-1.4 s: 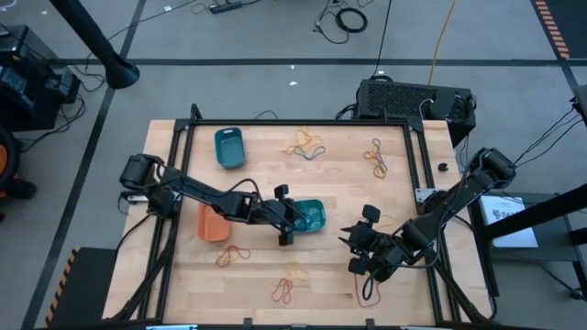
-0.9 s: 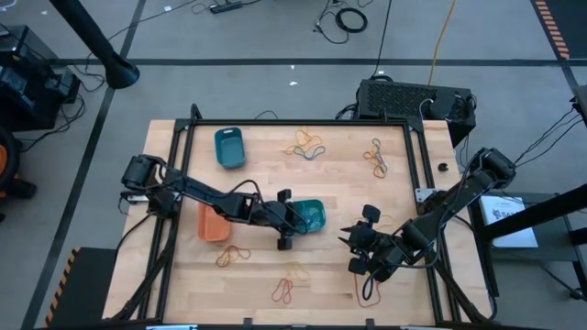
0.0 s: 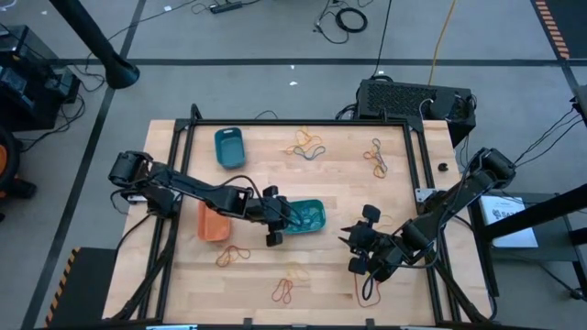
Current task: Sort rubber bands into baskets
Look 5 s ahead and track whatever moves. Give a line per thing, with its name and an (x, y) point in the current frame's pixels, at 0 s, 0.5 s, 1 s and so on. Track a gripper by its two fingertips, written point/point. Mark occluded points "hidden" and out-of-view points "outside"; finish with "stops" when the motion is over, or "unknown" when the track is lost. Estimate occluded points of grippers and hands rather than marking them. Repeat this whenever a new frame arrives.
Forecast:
grey rubber band: (379, 155) hidden hidden hidden (379, 155) (379, 155) (379, 155) (379, 155) (378, 154) (373, 150) (360, 173)
robot's left gripper: (292, 216)/(292, 222) (291, 216)/(291, 223) (291, 203)/(292, 215) (290, 205)/(291, 218) (264, 166)/(267, 178) (273, 170)/(275, 182) (272, 179)/(274, 191) (272, 180)/(274, 192) (272, 182)/(274, 194) (274, 182)/(276, 194) (303, 198)/(302, 211)
robot's right gripper: (339, 236)/(341, 230) (338, 231)/(341, 225) (357, 192)/(361, 188) (363, 168)/(366, 166) (364, 151)/(367, 150) (373, 157)/(379, 154) (371, 159)/(377, 156) (376, 158)/(379, 156) (377, 151)/(377, 150) (381, 143)/(381, 143) (359, 171)/(359, 171)

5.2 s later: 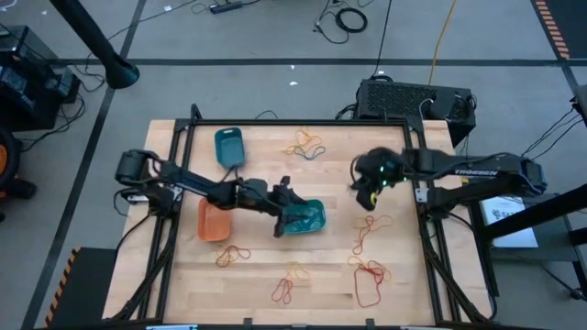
grey rubber band: (354, 190) (345, 202) (336, 214) (329, 224) (329, 224) (327, 225) (318, 222) (308, 218) (306, 217) stops
robot's left gripper: (311, 205)/(310, 218) (325, 215)/(323, 228) (332, 217)/(331, 230) (332, 215)/(331, 228) (332, 218)/(332, 224) (332, 219)/(332, 219) (310, 207)/(310, 207) (304, 215)/(304, 215) (303, 202)/(304, 205) (303, 206)/(304, 215) (306, 194)/(307, 202)
robot's right gripper: (351, 188)/(351, 187) (338, 222)/(338, 222) (336, 224)/(336, 224) (334, 224)/(334, 224) (334, 224)/(334, 224) (336, 224)/(336, 219) (350, 224)/(350, 216) (343, 201)/(344, 192) (343, 201)/(345, 193) (349, 203)/(350, 194) (352, 221)/(352, 213)

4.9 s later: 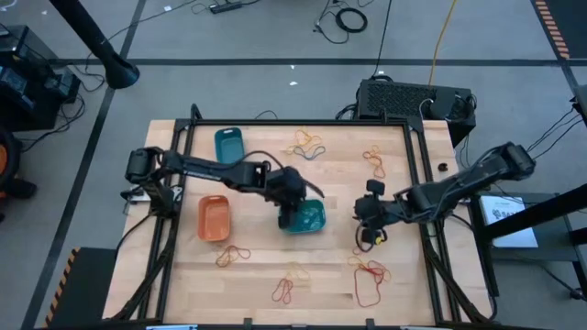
grey rubber band: (309, 153) (309, 153) (309, 153) (309, 153) (309, 153) (309, 153) (309, 152) (309, 151) (316, 169) (318, 181) (318, 185)
robot's left gripper: (303, 201)/(303, 210) (308, 153)/(311, 160) (311, 153)/(313, 160) (294, 157)/(296, 163) (265, 150)/(268, 156) (260, 153)/(262, 159) (258, 157)/(260, 163) (264, 159)/(266, 165) (302, 162)/(303, 168) (313, 176)/(311, 182) (314, 178)/(312, 184)
robot's right gripper: (353, 216)/(354, 208) (348, 220)/(348, 212) (349, 220)/(349, 212) (340, 190)/(342, 182) (323, 159)/(324, 152) (318, 150)/(319, 143) (324, 152)/(326, 147) (326, 148)/(326, 148) (317, 155)/(317, 155) (316, 168)/(316, 168) (314, 172)/(314, 172)

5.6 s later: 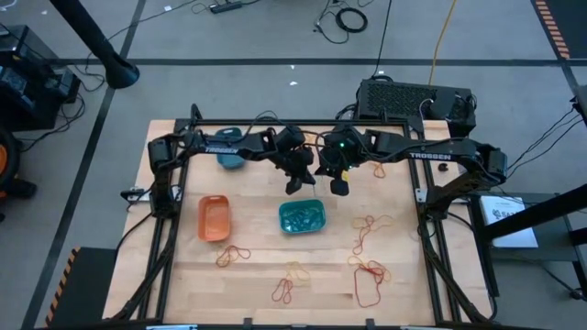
grey rubber band: (315, 185) (306, 187) (299, 205) (302, 217) stops
robot's left gripper: (314, 183)/(314, 183) (306, 179)/(306, 179) (300, 200)/(300, 200) (303, 217)/(302, 218) (304, 211)/(304, 211) (297, 201)/(297, 202) (289, 208)/(289, 209) (298, 207)/(299, 207) (295, 205)/(297, 211) (295, 239)/(296, 246) (297, 257)/(297, 264)
robot's right gripper: (316, 173)/(316, 173) (324, 177)/(324, 174) (333, 196)/(332, 193) (337, 221)/(336, 219) (338, 223)/(338, 223) (341, 224)/(341, 224) (340, 224)/(340, 224) (339, 224)/(339, 224) (339, 224)/(339, 224) (339, 224)/(339, 224) (341, 232)/(341, 232)

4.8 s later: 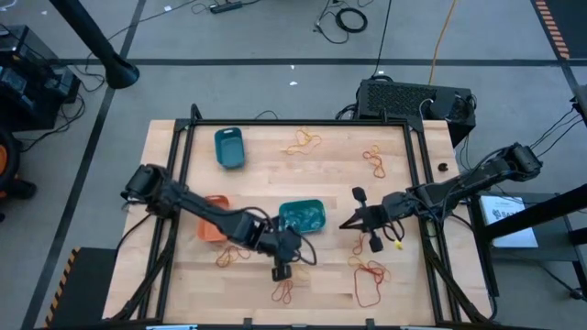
yellow rubber band: (295, 273) (295, 273) (295, 273) (295, 273) (295, 273) (293, 272) (289, 270) hidden hidden hidden (214, 225)
robot's left gripper: (295, 249)/(296, 256) (297, 262)/(297, 269) (293, 263)/(293, 270) (301, 267)/(301, 274) (291, 257)/(291, 263) (290, 259)/(291, 263) (283, 251)/(283, 251) (245, 223)/(245, 223) (213, 211)/(213, 211) (207, 214)/(207, 214) (209, 212)/(213, 217)
robot's right gripper: (339, 228)/(339, 228) (343, 240)/(343, 240) (338, 244)/(338, 244) stops

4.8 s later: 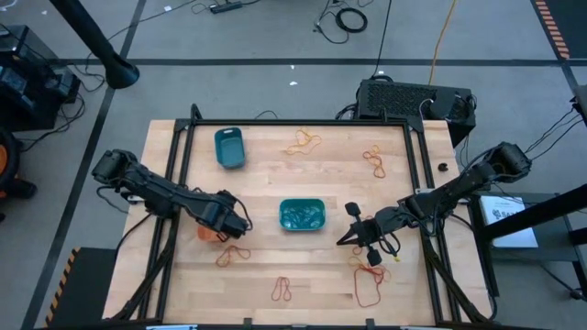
robot's left gripper: (210, 213)/(212, 215) (218, 216)/(223, 221) (263, 244)/(265, 250) (279, 223)/(282, 230) (299, 158)/(302, 163) (304, 144)/(307, 148) (284, 142)/(286, 147) (278, 139)/(280, 143) (281, 141)/(282, 146) (281, 149)/(282, 154) (281, 149)/(282, 155)
robot's right gripper: (337, 244)/(337, 244) (333, 242)/(333, 242) (331, 236)/(331, 236) (333, 233)/(333, 233) (340, 225)/(340, 225) (339, 207)/(339, 207) (336, 181)/(336, 181) (319, 149)/(319, 149) (308, 138)/(308, 138) (310, 146)/(311, 139) (306, 145)/(306, 139)

